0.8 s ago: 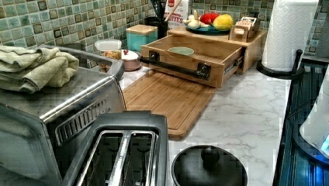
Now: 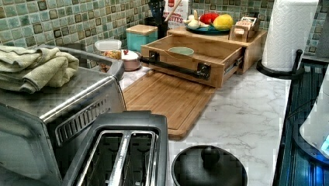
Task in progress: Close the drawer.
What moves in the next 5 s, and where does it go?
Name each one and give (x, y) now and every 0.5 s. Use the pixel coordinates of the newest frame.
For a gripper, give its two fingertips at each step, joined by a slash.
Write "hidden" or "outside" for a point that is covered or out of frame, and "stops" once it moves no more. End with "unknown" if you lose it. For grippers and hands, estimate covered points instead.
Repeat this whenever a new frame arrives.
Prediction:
wooden drawer with black handle: (191, 59) (191, 59) (191, 59) (191, 59) (191, 59) (191, 59) (191, 59) (195, 57) (202, 52) (208, 49) (211, 47)
small green bowl: (181, 54) (181, 54) (181, 54) (181, 54) (181, 54) (181, 54) (181, 54) (185, 52) (188, 50) hidden hidden
black robot gripper: (160, 20)/(162, 21) (155, 34)/(158, 34) (150, 50)/(153, 51) (147, 70)/(150, 71) (152, 79)/(156, 79) (158, 82)/(161, 82) (159, 77)/(162, 77) (164, 72)/(167, 73) (173, 67)/(176, 67) (182, 61)/(185, 62) (189, 57)/(192, 58)

